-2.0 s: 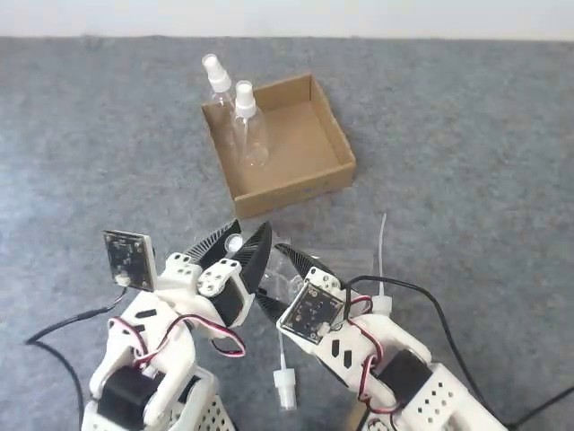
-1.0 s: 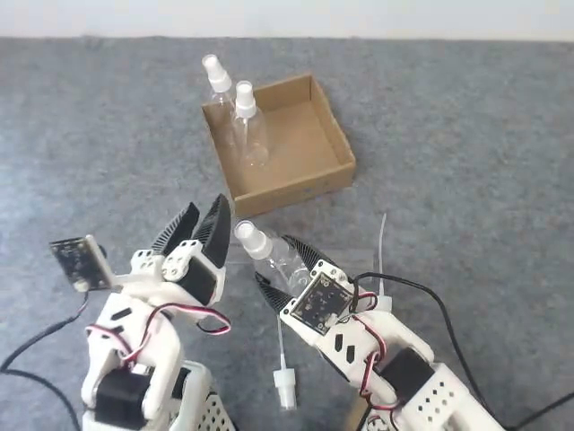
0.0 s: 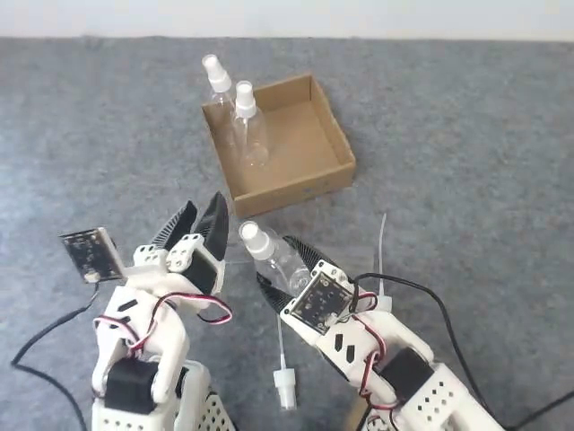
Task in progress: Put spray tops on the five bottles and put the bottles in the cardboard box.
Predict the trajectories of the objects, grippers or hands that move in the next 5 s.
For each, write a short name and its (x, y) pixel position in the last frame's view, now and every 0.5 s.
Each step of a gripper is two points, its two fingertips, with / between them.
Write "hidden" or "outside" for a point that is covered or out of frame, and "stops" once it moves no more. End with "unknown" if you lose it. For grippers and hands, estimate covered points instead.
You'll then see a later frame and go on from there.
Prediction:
clear spray bottle: (274, 260) (275, 258) (283, 258) (284, 260) (287, 248) (295, 231) (303, 213) (298, 185) (268, 160) (249, 153) (248, 154)
left gripper: (190, 200)/(219, 191) (190, 199)/(219, 191) (224, 205)/(252, 202) (230, 209)/(259, 208) (172, 198)/(201, 191) (141, 206)/(168, 195) (120, 218)/(145, 205) (111, 223)/(136, 209) stops
right gripper: (257, 273)/(283, 235) (257, 271)/(285, 234) (257, 267)/(288, 233) (254, 267)/(287, 232) (264, 257)/(296, 224) (270, 240)/(306, 206) (274, 221)/(315, 186) (264, 191)/(307, 155) (236, 161)/(276, 128) (221, 152)/(259, 123) (220, 156)/(258, 130)

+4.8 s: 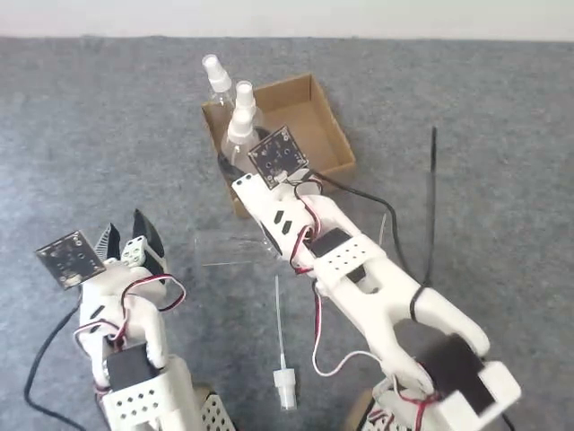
right gripper: (219, 153)/(257, 127) (223, 160)/(261, 133) (225, 162)/(265, 136) (227, 164)/(270, 138) (232, 168)/(276, 142) (237, 174)/(283, 146) (239, 172)/(286, 146) (250, 180)/(295, 152) (284, 167)/(322, 147) (321, 157)/(353, 148) (329, 157)/(355, 149)

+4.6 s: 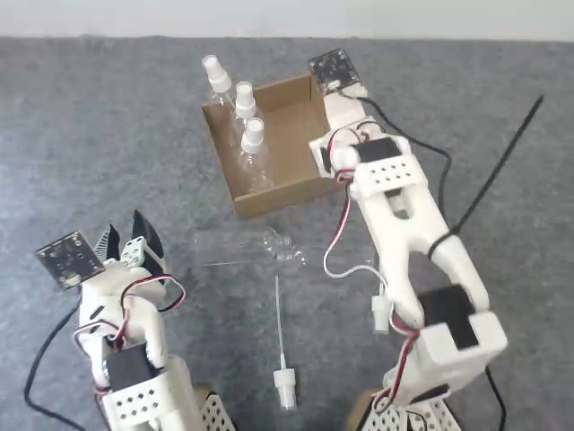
clear spray bottle: (223, 104) (224, 104) (225, 103) (228, 103) (234, 102) stops
right gripper: (326, 156)/(357, 148) (329, 157)/(354, 150) (331, 157)/(351, 151) (333, 158)/(349, 153) (335, 159)/(347, 156) (335, 160)/(351, 157) (334, 172)/(361, 165) (315, 208)/(342, 189) (306, 240)/(331, 214) (303, 268)/(324, 238) (308, 279)/(323, 244)

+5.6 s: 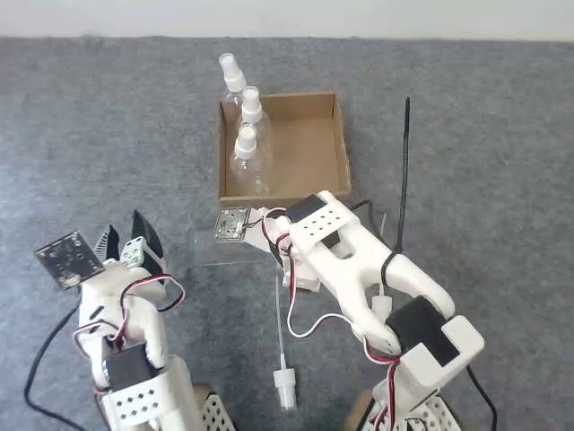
clear bottle without top: (327, 263) (327, 263) (327, 265) (327, 265) hidden hidden hidden hidden hidden hidden (318, 251)
right gripper: (312, 282)/(323, 245) (305, 278)/(324, 244) (311, 282)/(326, 247) (311, 282)/(326, 247) (309, 278)/(329, 246) (311, 280)/(330, 248) (315, 283)/(331, 250) (318, 284)/(333, 251) (317, 281)/(335, 249) (311, 273)/(333, 243) (306, 265)/(332, 236)

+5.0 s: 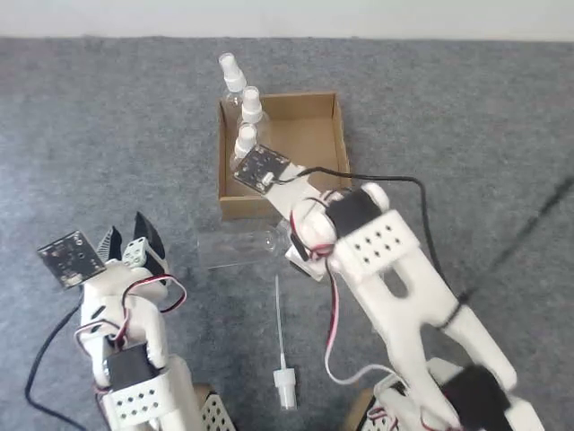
clear bottle without top: (318, 251) (345, 235) (411, 187) (452, 180) (451, 180) (450, 181) (450, 181) (450, 181) (451, 181) stops
white spray top with tube: (283, 355) (283, 355) (283, 355) (283, 355) (283, 355) (279, 356) (269, 358) (259, 360) (253, 361) stops
left gripper: (113, 225)/(138, 211) (121, 224)/(147, 214) (158, 220)/(188, 222) (229, 242)/(255, 252) (246, 275)/(272, 284) (248, 294)/(274, 301) (230, 293)/(254, 298) (212, 292)/(235, 295) (203, 293)/(226, 296) (209, 295)/(231, 303) (216, 296)/(236, 310)
right gripper: (306, 265)/(332, 236) (321, 244)/(359, 220) (383, 189)/(432, 182) (427, 171)/(474, 175) (426, 171)/(473, 176) (425, 171)/(473, 176) (425, 171)/(473, 176) (425, 171)/(473, 176) (426, 171)/(474, 176) stops

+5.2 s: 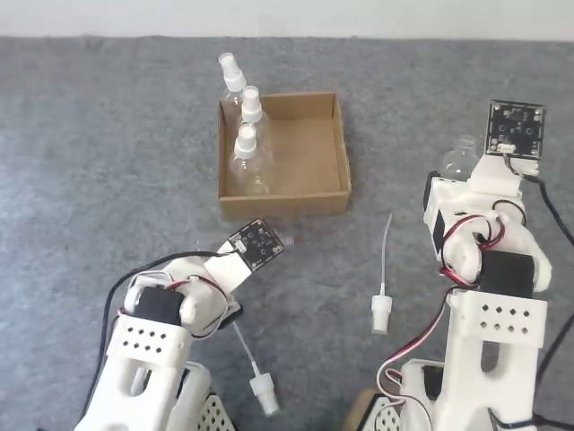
clear bottle without top: (457, 181) (457, 181) (457, 181) (457, 181) (457, 181) (457, 181) (465, 180) (471, 180) stops
white spray top with tube: (253, 361) (253, 361) (253, 361) (253, 361) (239, 368) stops
left gripper: (218, 297)/(239, 313) (195, 288)/(217, 304) (206, 286)/(227, 301) (215, 291)/(237, 304) (170, 301)/(191, 312) (167, 294)/(190, 308) (205, 311)/(217, 333) (236, 333)/(239, 360) (257, 360)/(252, 385) (268, 374)/(258, 395) (266, 375)/(257, 391)
right gripper: (431, 171)/(479, 176) (431, 171)/(479, 176) (431, 171)/(479, 176) (431, 171)/(479, 176) (431, 171)/(479, 176) (431, 171)/(479, 176) (441, 171)/(488, 177) (447, 171)/(493, 177) stops

